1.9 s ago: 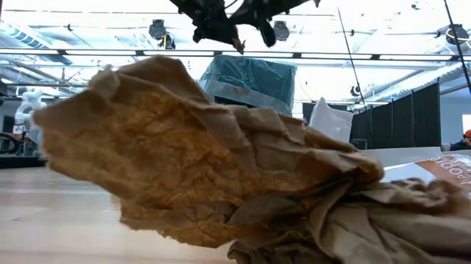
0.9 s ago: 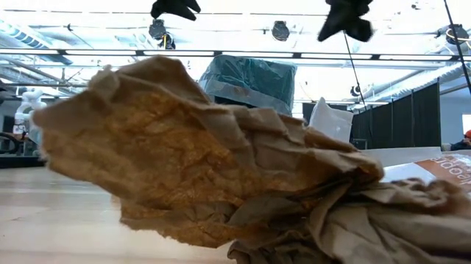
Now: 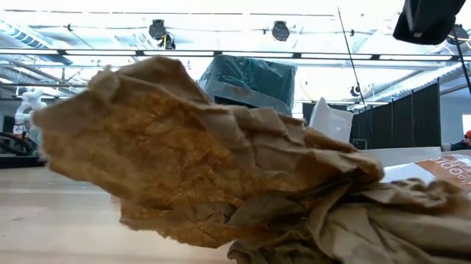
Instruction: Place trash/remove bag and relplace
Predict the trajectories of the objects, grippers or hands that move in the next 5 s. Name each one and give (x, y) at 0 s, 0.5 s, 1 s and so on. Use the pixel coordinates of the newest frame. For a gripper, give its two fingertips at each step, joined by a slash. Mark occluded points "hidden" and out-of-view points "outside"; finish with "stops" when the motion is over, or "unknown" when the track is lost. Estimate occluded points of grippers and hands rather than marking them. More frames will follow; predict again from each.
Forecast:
white cardboard packaging: (353, 138) (353, 138) (353, 138) (361, 93) (293, 18) (259, 26) hidden hidden hidden hidden hidden
robot's left gripper: outside outside outside (96, 11)/outside (119, 39)/(117, 22) (149, 21)/(151, 2) (154, 27)/(156, 8) (157, 33)/(156, 14) (153, 28)/(147, 8) (136, 31)/(129, 9) (135, 30)/(130, 7)
robot's right gripper: (419, 31)/(419, 31) (403, 70)/(396, 90) (385, 149)/(387, 163) (380, 130)/(381, 130) (308, 7)/(308, 7) (261, 23)/(262, 23) (261, 44)/(268, 50) (312, 16)/(321, 25) (376, 29)/(390, 42) outside (469, 191)/(461, 188)

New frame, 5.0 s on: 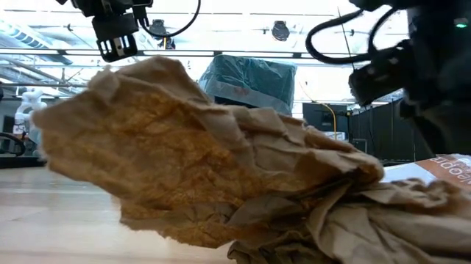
torn grey cardboard piece: (450, 158) (437, 158) (423, 159) (411, 155) (404, 137) (397, 119) hidden hidden hidden hidden hidden
robot's left gripper: (135, 30)/(130, 7) (160, 22)/outside (172, 28)/(171, 7) (171, 34)/(171, 12) (166, 29)/(166, 6) (172, 35)/(174, 14) (187, 66)/(192, 52) (192, 84)/(197, 73) (202, 84)/(204, 76) (228, 94)/(230, 88) (243, 145)/(247, 147)
robot's right gripper: (469, 191)/(461, 188) (358, 61)/(358, 61) (364, 44)/(364, 45) (387, 86)/(395, 102) (407, 154)/(414, 165) (394, 120)/(394, 120) (289, 21)/(289, 21) (243, 40)/(245, 43) (262, 45)/(270, 54) (315, 27)/(321, 34) (349, 6)/(353, 15)

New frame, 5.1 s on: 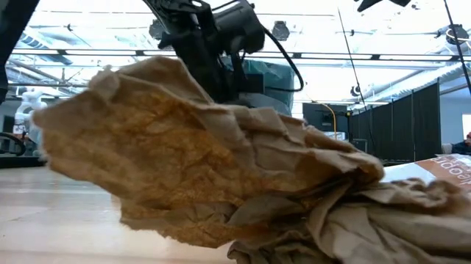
crumpled teal wad: hidden hidden hidden (224, 10) (223, 50) hidden hidden hidden hidden hidden hidden
torn brown paper piece: hidden hidden hidden hidden hidden hidden hidden hidden (321, 122) (288, 74) (256, 26)
robot's left gripper: (240, 153)/(244, 156) (239, 166)/(241, 168) (241, 91)/(241, 91) (222, 6)/(223, 6) (222, 49)/(222, 48) (221, 64)/(226, 59) (208, 41)/(213, 30) (178, 43)/(186, 29) (175, 34)/(183, 15) (185, 75)/(194, 60) (187, 76)/(195, 61)
robot's right gripper: (353, 2)/(357, 11) outside/(368, 4) outside/(363, 6) (359, 38)/(365, 47) (338, 48)/(344, 63) (330, 43)/(335, 58) (334, 92)/(329, 100) (317, 155)/(303, 152) (329, 143)/(328, 143) outside outside

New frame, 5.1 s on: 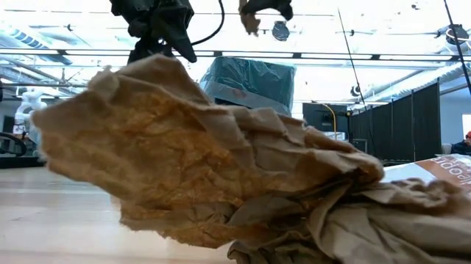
robot's left gripper: (186, 76)/(195, 61) (182, 71)/(189, 55) (180, 68)/(184, 51) (202, 86)/(208, 73) (215, 152)/(216, 147) (213, 183)/(213, 183) (244, 130)/(244, 129) (255, 123)/(261, 111) (262, 171)/(260, 171) (249, 133)/(249, 133) (229, 31)/(230, 30)
robot's right gripper: (244, 11)/(244, 11) (241, 42)/(248, 49) (274, 2)/(280, 14) outside outside outside outside outside outside outside (353, 4)/(356, 19)

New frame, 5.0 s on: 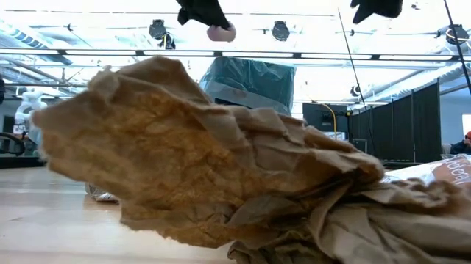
crumpled pink wad: (222, 32) (223, 53) hidden hidden hidden hidden hidden hidden hidden hidden hidden
small cardboard scrap: hidden hidden hidden hidden hidden hidden hidden hidden (281, 3) (263, 29) (249, 48)
robot's left gripper: (228, 31)/(229, 30) (226, 53)/(230, 49) (224, 57)/(229, 53) (194, 55)/(201, 46) (199, 39)/(205, 19) (185, 21)/outside (196, 2)/outside (207, 26)/(214, 3) (213, 41)/(218, 26) (214, 45)/(220, 32) (215, 46)/(220, 34)
robot's right gripper: (351, 8)/(354, 23) (315, 25)/(324, 40) (302, 32)/(310, 48) (291, 65)/(287, 74) (301, 133)/(283, 131) (280, 172)/(264, 166) (298, 131)/(298, 131) (330, 40)/(330, 40) outside (251, 22)/(251, 22) (248, 44)/(248, 45)

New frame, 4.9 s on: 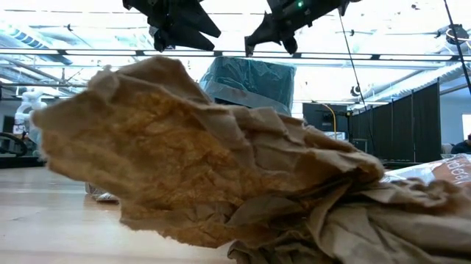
robot's left gripper: (215, 46)/(220, 34) (215, 46)/(220, 34) (215, 46)/(220, 34) (213, 55)/(221, 45) (216, 21)/(220, 2) (144, 1)/outside (131, 116)/(87, 112) (142, 201)/(101, 214) (123, 213)/(122, 214) (175, 124)/(175, 124) (164, 130)/(154, 116)
robot's right gripper: (247, 41)/(247, 41) (247, 43)/(251, 49) (272, 21)/(276, 32) (325, 14)/(331, 27) outside/(360, 10) outside outside outside outside outside outside

